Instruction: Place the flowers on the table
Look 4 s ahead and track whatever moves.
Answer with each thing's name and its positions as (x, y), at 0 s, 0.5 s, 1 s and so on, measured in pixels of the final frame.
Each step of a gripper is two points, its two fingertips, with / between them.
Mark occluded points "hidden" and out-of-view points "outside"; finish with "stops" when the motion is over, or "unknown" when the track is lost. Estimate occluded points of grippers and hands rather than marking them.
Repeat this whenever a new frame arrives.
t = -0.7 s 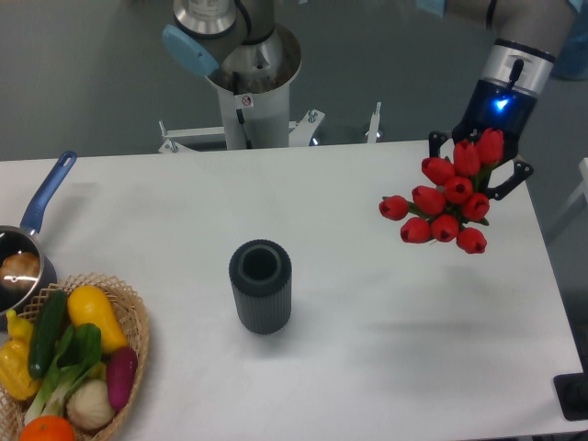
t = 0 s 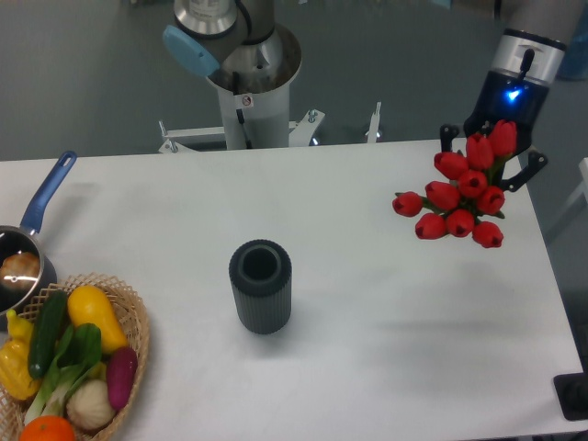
red tulip bouquet: (465, 186) (469, 187) (456, 204) (437, 226) (419, 252) (401, 279) stops
gripper: (479, 213)/(451, 204) (502, 190)/(474, 183) (485, 193)/(461, 185) (464, 213)/(443, 201) (447, 251)/(427, 238) (425, 255)/(404, 239) (417, 255)/(396, 240) (441, 271)/(394, 243) unknown

